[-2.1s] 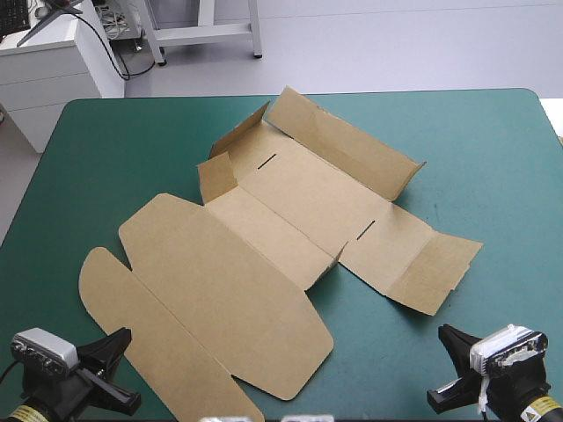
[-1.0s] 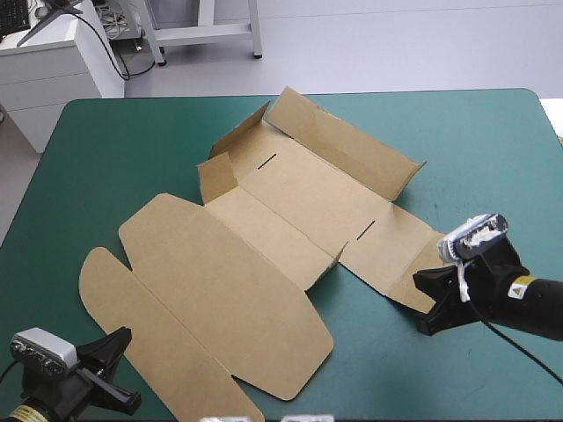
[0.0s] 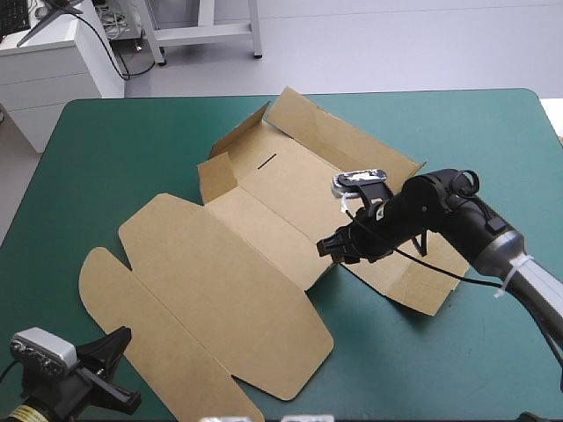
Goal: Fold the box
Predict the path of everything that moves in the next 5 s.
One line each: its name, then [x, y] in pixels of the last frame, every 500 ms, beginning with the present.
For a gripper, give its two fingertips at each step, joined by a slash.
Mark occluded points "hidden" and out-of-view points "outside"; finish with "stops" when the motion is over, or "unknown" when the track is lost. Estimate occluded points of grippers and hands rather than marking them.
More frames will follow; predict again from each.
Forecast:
brown cardboard box: [266, 252] [266, 252] [266, 252] [266, 253] [268, 253] [281, 251] [294, 249] [305, 242] [308, 239] [291, 264] [272, 285]
right gripper: [336, 261]/[347, 261] [326, 260]/[344, 259] [320, 263]/[354, 271] [319, 268]/[340, 274] [321, 269]/[331, 273] [340, 257]/[349, 260] [359, 244]/[366, 246] [372, 225]/[378, 225] [366, 200]/[370, 198] [326, 200]/[327, 196] [281, 213]/[281, 208]

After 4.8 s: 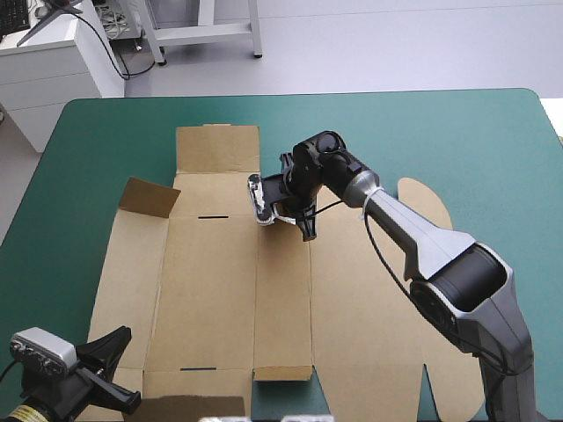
brown cardboard box: [274, 289] [270, 278] [274, 283] stops
left gripper: [124, 328]/[130, 332] [124, 328]/[130, 332] [124, 328]/[130, 332] [125, 328]/[131, 332] [125, 327]/[132, 332] [128, 318]/[134, 323] [135, 293]/[139, 300] [112, 266]/[115, 273] [80, 238]/[83, 245] [56, 218]/[58, 224] [85, 250]/[77, 261]
right gripper: [285, 216]/[285, 212] [276, 208]/[276, 202] [282, 213]/[282, 185] [360, 201]/[361, 181] [439, 189]/[440, 177] [485, 204]/[486, 197] [478, 265]/[479, 258] [474, 277]/[476, 271] [471, 275]/[473, 269] stops

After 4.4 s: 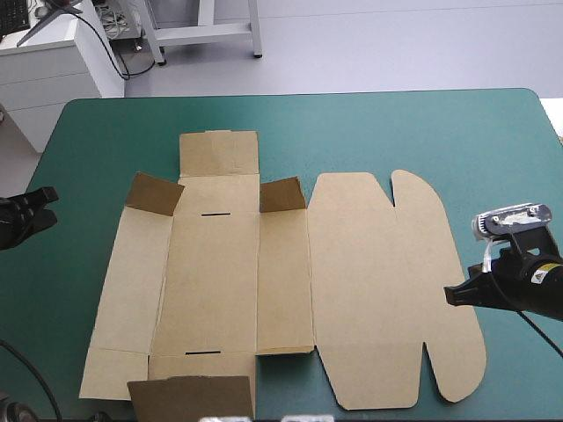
brown cardboard box: [274, 283] [274, 283] [274, 283] [275, 283] [277, 283] [277, 281] [291, 275] [314, 267] [338, 259] [367, 265] [384, 271]
left gripper: [53, 214]/[55, 220] [81, 246]/[74, 257] [109, 278]/[93, 294] [141, 302]/[116, 319] [156, 306]/[139, 314] [148, 302]/[143, 307] [174, 269]/[171, 273] [227, 215]/[225, 219] [279, 160]/[279, 165] [314, 152]/[314, 156] [334, 160]/[334, 165]

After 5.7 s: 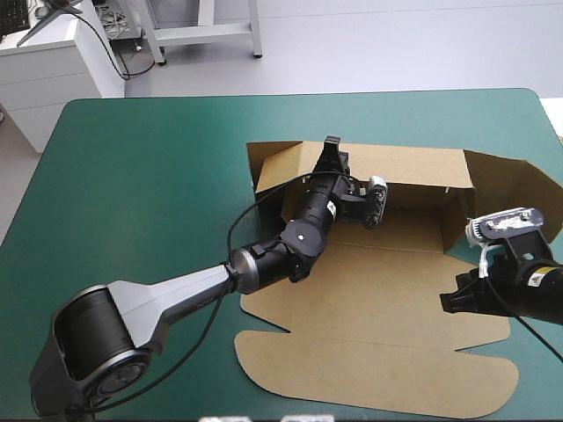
brown cardboard box: [387, 273] [387, 273] [387, 273] [387, 273] [387, 273] [383, 274] [376, 276] stops
right gripper: [457, 282]/[458, 275] [463, 214]/[466, 207] [470, 158]/[475, 151] [478, 159]/[482, 153] [486, 160]/[490, 155] [488, 171]/[492, 166] [482, 188]/[484, 183] [470, 210]/[472, 203] [460, 222]/[461, 215] [451, 221]/[452, 214] [443, 213]/[443, 206]

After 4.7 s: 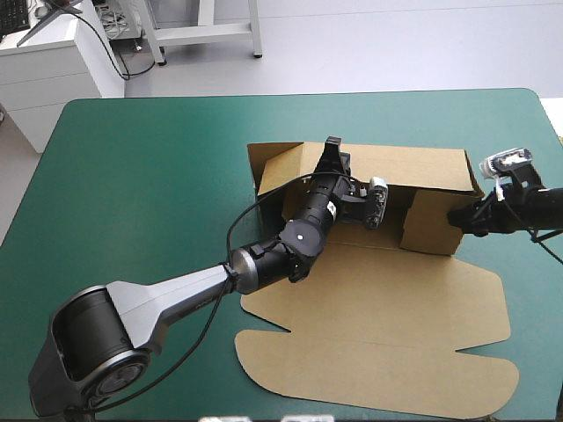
brown cardboard box: [374, 277] [373, 277] [371, 273] [367, 268] [364, 262] [351, 265] [332, 274] [320, 276] [320, 267] [320, 258] [320, 258]
left gripper: [339, 165]/[339, 171] [339, 165]/[339, 171] [344, 162]/[344, 172] [354, 156]/[352, 175] [363, 151]/[361, 178] [286, 136]/[286, 159] [152, 116]/[156, 126] [75, 108]/[80, 111] [81, 118]/[86, 123] [88, 129]/[91, 134] [89, 133]/[93, 139]
right gripper: [449, 221]/[449, 214] [440, 210]/[441, 203] [434, 200]/[437, 194] [430, 189]/[436, 186] [425, 179]/[434, 179] [414, 176]/[424, 177] [399, 178]/[408, 178] [390, 173]/[398, 172] [388, 156]/[397, 156] [386, 140]/[397, 139] [381, 152]/[399, 151]

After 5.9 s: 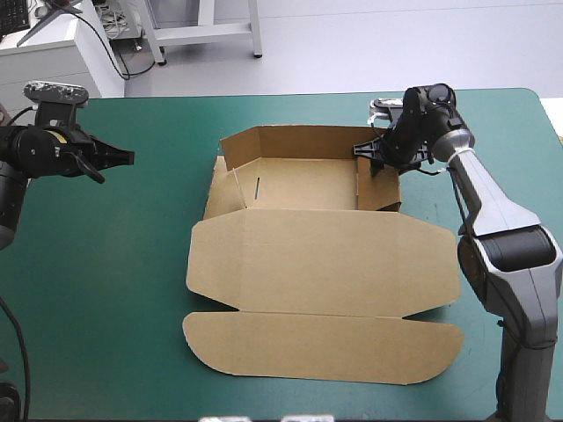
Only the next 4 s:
brown cardboard box: [320, 258] [335, 240] [351, 223] [365, 191] [353, 209] [348, 206] [339, 220] [332, 229] [316, 231]
left gripper: [91, 141]/[95, 146] [97, 143]/[101, 148] [103, 145]/[107, 150] [140, 162]/[141, 168] [198, 162]/[198, 169] [222, 154]/[222, 161] [223, 152]/[223, 159] [229, 142]/[229, 149] [233, 136]/[233, 144]
right gripper: [372, 175]/[403, 172] [395, 161]/[418, 159] [418, 147]/[432, 146] [451, 127]/[463, 127] [439, 143]/[450, 142] [432, 144]/[443, 143] [415, 150]/[426, 149] [401, 153]/[413, 152] [383, 153]/[394, 152]

